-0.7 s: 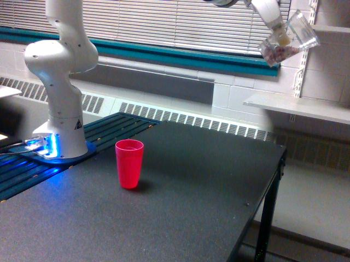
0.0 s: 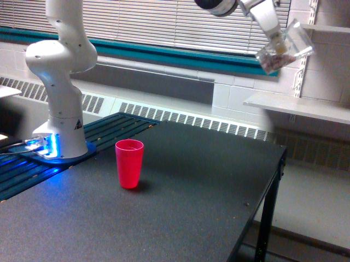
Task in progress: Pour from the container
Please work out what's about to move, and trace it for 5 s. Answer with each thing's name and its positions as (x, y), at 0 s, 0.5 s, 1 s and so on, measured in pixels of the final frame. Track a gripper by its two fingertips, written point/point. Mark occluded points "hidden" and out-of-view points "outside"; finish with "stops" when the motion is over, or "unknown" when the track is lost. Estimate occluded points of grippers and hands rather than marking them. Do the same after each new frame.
clear plastic jar: (284, 48) (256, 67) (228, 85) (202, 97) (183, 101) (165, 109) (151, 108) (140, 108) (129, 109) (122, 107) (120, 107)
small pink and red pieces: (276, 63) (247, 81) (219, 98) (193, 108) (173, 111) (155, 117) (140, 116) (130, 116) (119, 116) (111, 113) (110, 112)
gripper: (283, 54)/(283, 54) (260, 72)/(260, 72) (231, 89)/(231, 89) (204, 103)/(205, 103) (185, 105)/(185, 105) (166, 114)/(167, 114) (152, 112)/(153, 112) (143, 115)/(144, 115) (131, 112)/(131, 112) (122, 110)/(123, 110) (120, 109)/(121, 109)

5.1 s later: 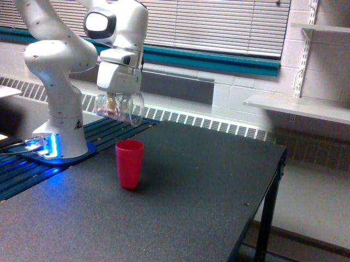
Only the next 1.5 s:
clear plastic jar: (120, 108) (117, 114) (109, 115) (116, 110)
small pink and red pieces: (109, 112) (112, 120) (110, 122) (135, 132)
gripper: (119, 110)/(121, 110) (117, 114)/(119, 114) (108, 118)/(110, 117) (114, 114)/(115, 114)

